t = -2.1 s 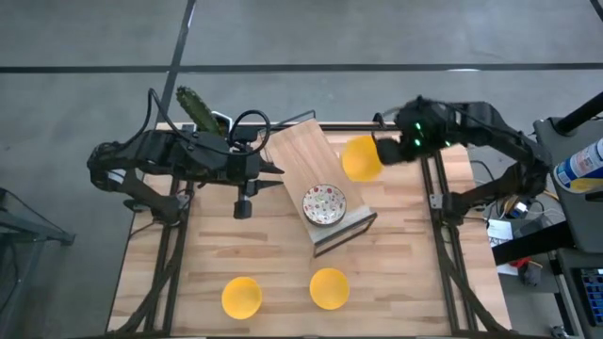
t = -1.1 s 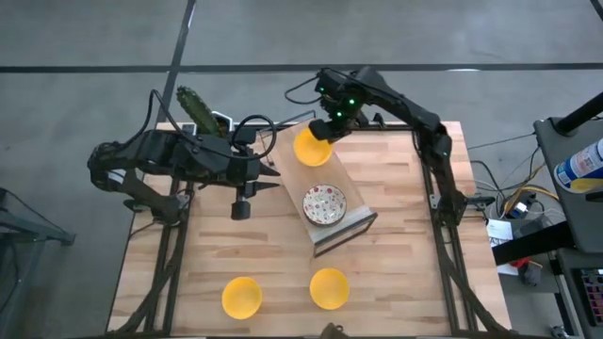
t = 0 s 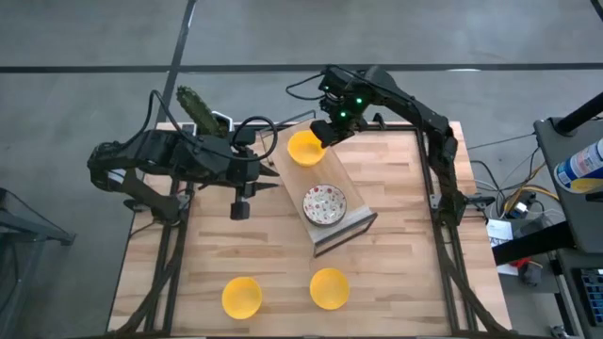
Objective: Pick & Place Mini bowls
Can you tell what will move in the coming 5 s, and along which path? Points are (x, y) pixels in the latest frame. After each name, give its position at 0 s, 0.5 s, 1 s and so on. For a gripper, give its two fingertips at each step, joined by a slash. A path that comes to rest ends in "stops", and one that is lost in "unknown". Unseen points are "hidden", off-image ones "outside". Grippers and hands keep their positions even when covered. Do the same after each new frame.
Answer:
yellow mini bowl: (329, 288) (329, 288) (329, 288) (329, 288) (329, 288) (329, 289) (331, 296) (341, 297) (347, 226) (338, 172) (323, 150)
robot's right gripper: (322, 148)/(329, 146) (331, 183)/(335, 179) (337, 235)/(342, 229) (346, 269)/(352, 262) (345, 286)/(351, 281) (344, 288)/(351, 285) (346, 290)/(347, 289) (355, 290)/(355, 290) (359, 225)/(359, 225) (358, 150)/(358, 150) (333, 140)/(333, 140)

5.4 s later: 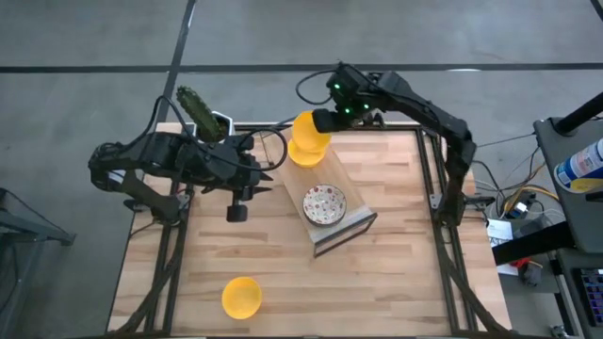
yellow mini bowl: (312, 132) (308, 142) (309, 144) stops
robot's left gripper: (272, 180)/(271, 188) (271, 181)/(271, 189) (271, 181)/(271, 189) (271, 181)/(271, 189) (271, 181)/(271, 189) (271, 181)/(271, 189) (267, 186)/(267, 194) (246, 225)/(246, 231) (247, 266)/(248, 272) (237, 275)/(238, 281) (239, 278)/(241, 283)
robot's right gripper: (327, 131)/(327, 131) (325, 139)/(325, 139) (324, 139)/(326, 138) (322, 130)/(328, 129) (321, 132)/(321, 132) (323, 133)/(323, 133) (321, 132)/(321, 132) (335, 140)/(335, 140) (360, 150)/(360, 150) (368, 161)/(368, 161) (367, 161)/(367, 161)

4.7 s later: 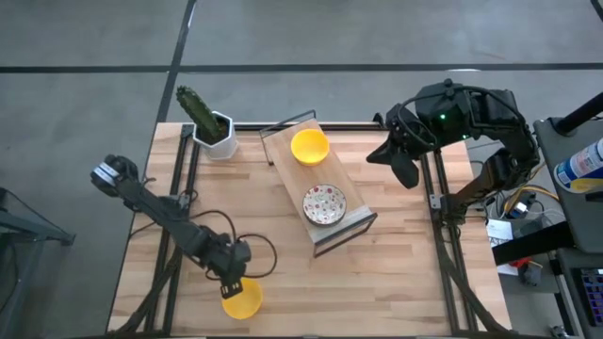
yellow mini bowl: (241, 298) (241, 297) (244, 291) (255, 258) (273, 190) (286, 124) (296, 131) (306, 138) (308, 141) stops
robot's left gripper: (237, 274)/(238, 280) (238, 277)/(240, 282) (237, 276)/(239, 279) (243, 273)/(243, 273) (261, 196)/(261, 196) (274, 131)/(274, 131) (297, 128)/(297, 128) (294, 137)/(294, 137) (290, 137)/(295, 137) (292, 130)/(298, 131) (287, 137)/(294, 138)

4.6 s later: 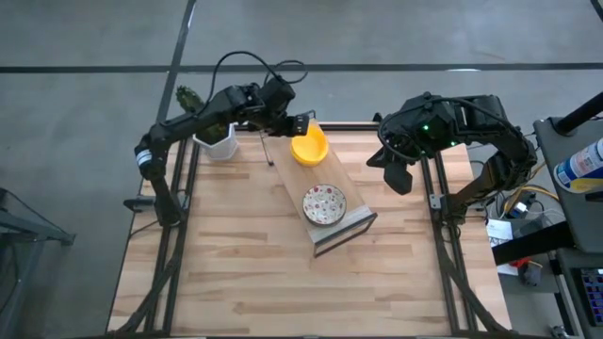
robot's left gripper: (292, 131)/(298, 132) (284, 138)/(290, 139) (284, 128)/(290, 129) (295, 127)/(296, 127) (290, 132)/(290, 132) (290, 139)/(290, 139) (305, 155)/(305, 155) (266, 187)/(266, 187) (251, 205)/(251, 205) (236, 206)/(236, 206) (234, 208)/(234, 208)
robot's right gripper: (367, 165)/(367, 165) (368, 165)/(368, 165) (368, 165)/(368, 165) (368, 165)/(368, 165) (368, 165)/(368, 165) (366, 163)/(366, 163) (356, 173)/(356, 173) (363, 185)/(363, 185) (367, 194)/(367, 194) (376, 198)/(376, 198) (382, 197)/(382, 197)

